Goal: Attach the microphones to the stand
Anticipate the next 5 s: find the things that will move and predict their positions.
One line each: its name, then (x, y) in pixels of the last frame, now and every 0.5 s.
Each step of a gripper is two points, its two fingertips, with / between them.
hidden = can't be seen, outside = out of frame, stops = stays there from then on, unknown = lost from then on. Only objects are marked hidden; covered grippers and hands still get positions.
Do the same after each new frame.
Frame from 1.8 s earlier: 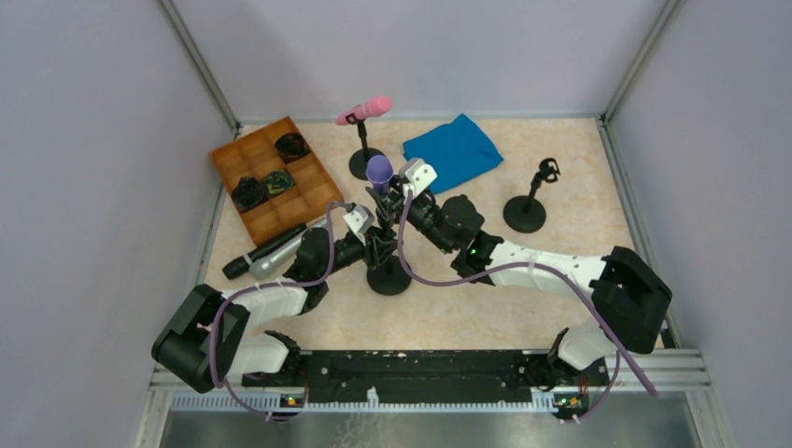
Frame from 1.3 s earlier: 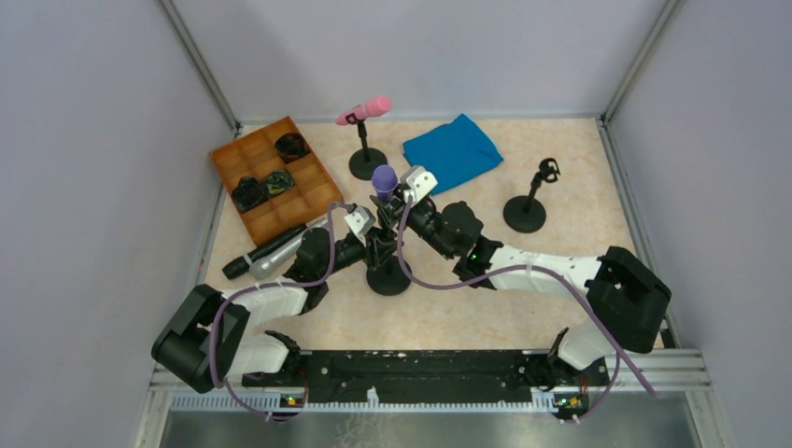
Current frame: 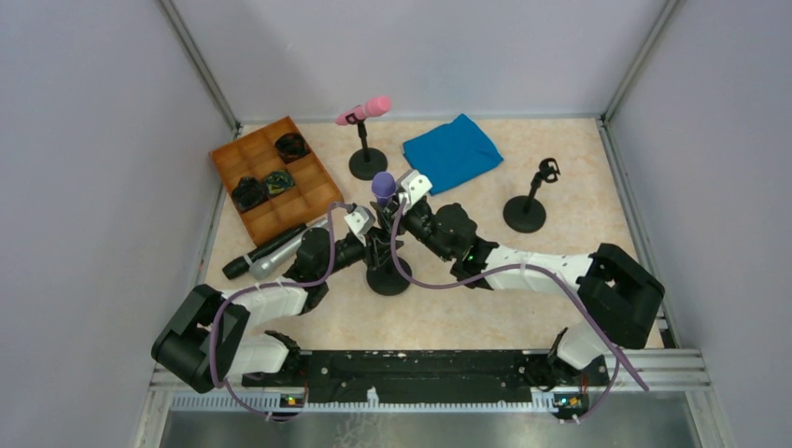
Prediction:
purple microphone: (385, 196) (385, 197) (385, 198) (385, 199) (385, 200) (392, 210) (397, 229) (391, 227) (387, 217) (384, 180) (376, 154)
black microphone stand: (389, 262) (389, 262) (389, 262) (389, 262) (389, 262) (392, 264) (395, 268) (394, 267) (391, 256) (390, 218) (379, 188)
robot's left gripper: (398, 234)/(403, 241) (397, 234)/(403, 241) (397, 234)/(403, 241) (397, 234)/(403, 241) (397, 234)/(403, 241) (401, 237)/(407, 245) (402, 240)/(408, 248) (400, 239)/(405, 245) (394, 233)/(401, 238) (387, 188)/(396, 193) (375, 160)/(385, 162)
robot's right gripper: (374, 208)/(383, 200) (375, 210)/(384, 201) (375, 211)/(384, 203) (375, 213)/(384, 205) (376, 214)/(384, 206) (383, 218)/(391, 210) (387, 225)/(395, 216) (386, 234)/(403, 215) (403, 231)/(430, 205) (438, 251)/(465, 228) (445, 256)/(471, 234)

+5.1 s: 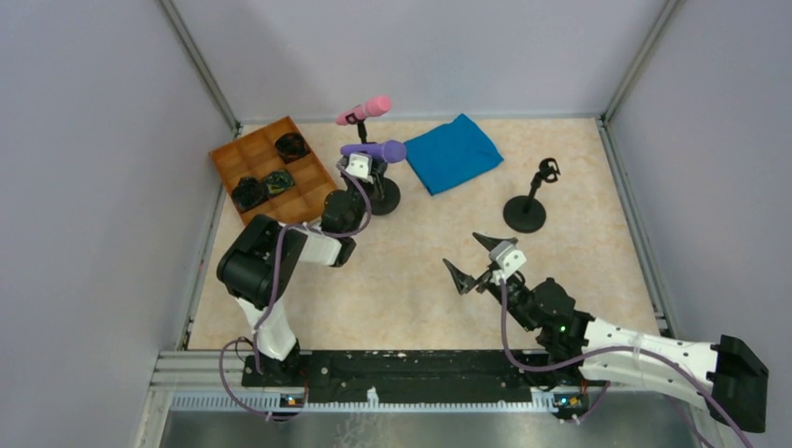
robot's left gripper: (373, 159)/(383, 161) (359, 158)/(373, 160) (345, 172)/(377, 176) (338, 214)/(369, 215) (305, 251)/(331, 229) (278, 263)/(295, 232) (244, 273)/(251, 239) (242, 280)/(241, 246) (236, 279)/(232, 247) (235, 269)/(233, 249) (234, 259)/(232, 240)
robot's right gripper: (445, 257)/(472, 234) (445, 258)/(471, 236) (445, 258)/(471, 236) (446, 258)/(473, 238) (443, 262)/(469, 243) (444, 262)/(471, 243) (440, 264)/(465, 244) (438, 269)/(462, 248) (442, 263)/(468, 244) stops

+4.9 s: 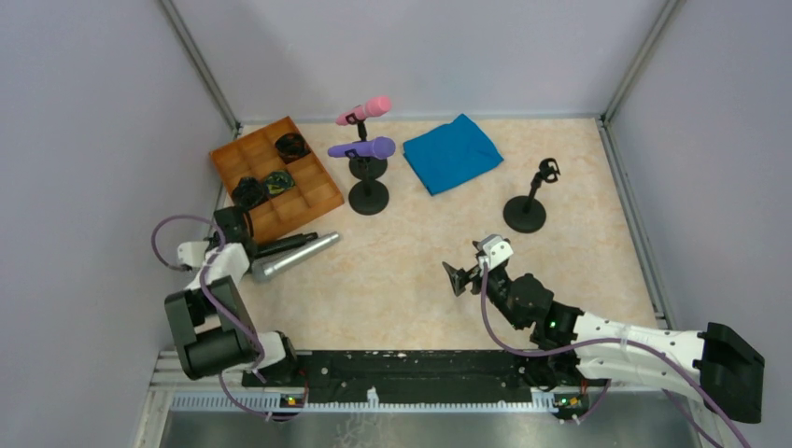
black microphone: (272, 249) (272, 220) (300, 207) (359, 223) (390, 230) (407, 229) (442, 214) (456, 208) (459, 203) stops
silver microphone: (296, 257) (303, 270) (313, 284) (329, 297) (348, 310) (358, 316) stops
robot's left gripper: (237, 265)/(235, 247) (229, 226)/(230, 207) (255, 186)/(269, 176) (353, 193)/(366, 205) (393, 207)/(402, 224) (404, 206)/(410, 226) (406, 200)/(415, 239) (436, 226)/(442, 255) (443, 234)/(445, 248) stops
robot's right gripper: (445, 260)/(471, 243) (445, 260)/(472, 242) (443, 258)/(470, 238) (405, 257)/(425, 229) (392, 253)/(410, 231) (393, 243)/(400, 235) (429, 219)/(438, 214) (437, 214)/(443, 209) (435, 216)/(443, 208) (437, 208)/(451, 196) (442, 197)/(450, 191)

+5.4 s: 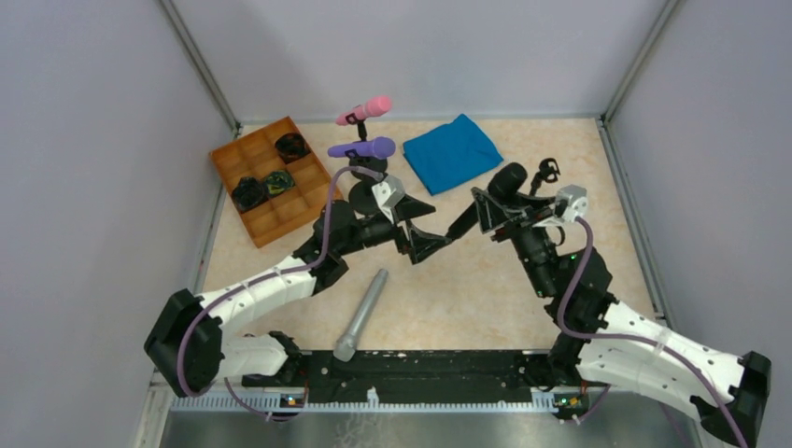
black microphone: (490, 199) (566, 194) (621, 181) (610, 184) (596, 187) (582, 190) (528, 194) (485, 196) (462, 195) (449, 189) (441, 186)
black microphone stand: (531, 199) (531, 199) (531, 199) (531, 197) (508, 209) (478, 225) (437, 237) (422, 240) stops
robot's left gripper: (436, 209)/(451, 239) (472, 200)/(486, 224) (510, 175)/(528, 201) (531, 161)/(549, 183) (547, 177)/(551, 184) (501, 195)/(507, 201) (438, 213)/(445, 219) (419, 210)/(435, 223) (419, 208)/(430, 219) (419, 214)/(427, 222) (422, 216)/(430, 226)
robot's right gripper: (479, 185)/(490, 181) (555, 179)/(572, 179) (610, 162)/(629, 163) (598, 166)/(616, 166) (594, 170)/(612, 170) (576, 176)/(594, 174) (507, 184)/(523, 177) (461, 192)/(474, 182) (446, 191)/(459, 181) (435, 184)/(447, 172) (423, 184)/(434, 172)

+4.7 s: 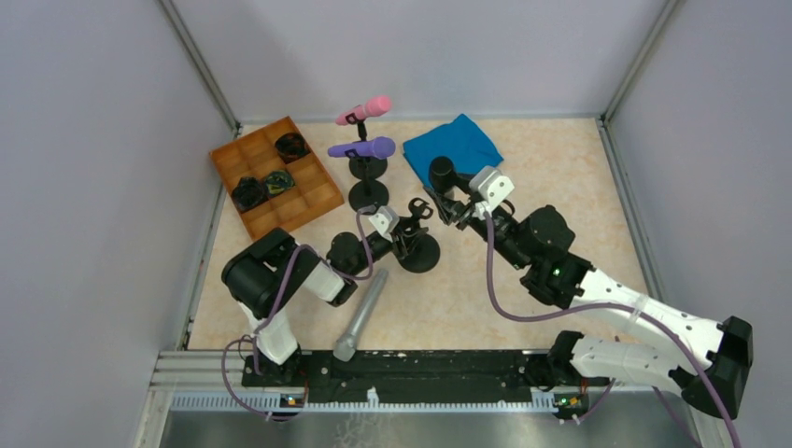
black microphone: (443, 186) (438, 187) (438, 187) (437, 188) (438, 187) (439, 187) (434, 189) (421, 189) (418, 189) stops
robot's left gripper: (419, 217)/(427, 227) (423, 215)/(431, 225) (425, 214)/(431, 221) (425, 211)/(433, 221) (427, 212)/(432, 219) (428, 214)/(433, 222) (430, 220)/(434, 228) (436, 221)/(439, 230) stops
robot's right gripper: (428, 182)/(440, 171) (423, 184)/(434, 172) (423, 184)/(434, 172) (423, 186)/(434, 174) (423, 186)/(434, 174) (430, 183)/(441, 171) (423, 183)/(435, 170) (404, 185)/(414, 172) stops

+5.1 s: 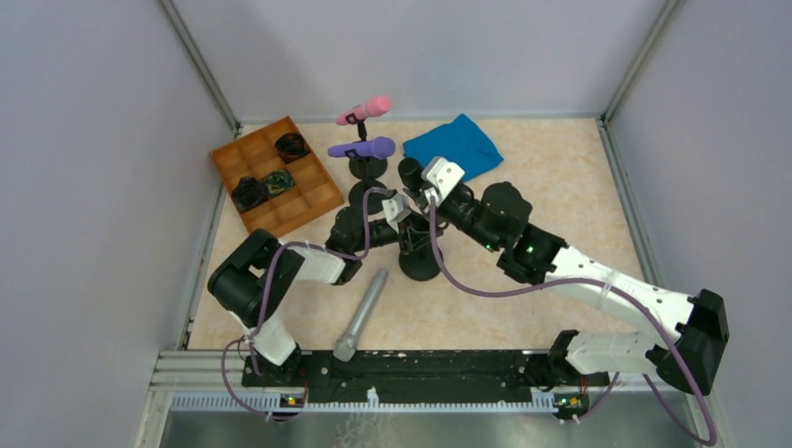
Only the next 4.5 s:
black microphone: (415, 187) (415, 189) (418, 190) (416, 188) (415, 189) (413, 192) (408, 192) (400, 193) (388, 196) (382, 202)
black microphone stand: (421, 249) (421, 249) (421, 249) (421, 249) (421, 249) (420, 250) (418, 251) (412, 253) (404, 257) (396, 260)
robot's left gripper: (440, 223)/(443, 232) (440, 223)/(443, 231) (440, 224)/(443, 232) (440, 224)/(443, 232) (439, 224)/(442, 232) (433, 225)/(436, 233) (429, 224)/(431, 232) (421, 227)/(424, 235) (409, 230)/(413, 238) (400, 233)/(404, 240)
robot's right gripper: (408, 186)/(418, 174) (406, 190)/(415, 178) (408, 191)/(417, 180) (407, 192)/(417, 182) (407, 195)/(417, 185) (405, 198)/(414, 188) (400, 199)/(409, 189) (395, 202)/(404, 192) (383, 207)/(392, 198) (375, 209)/(385, 200)

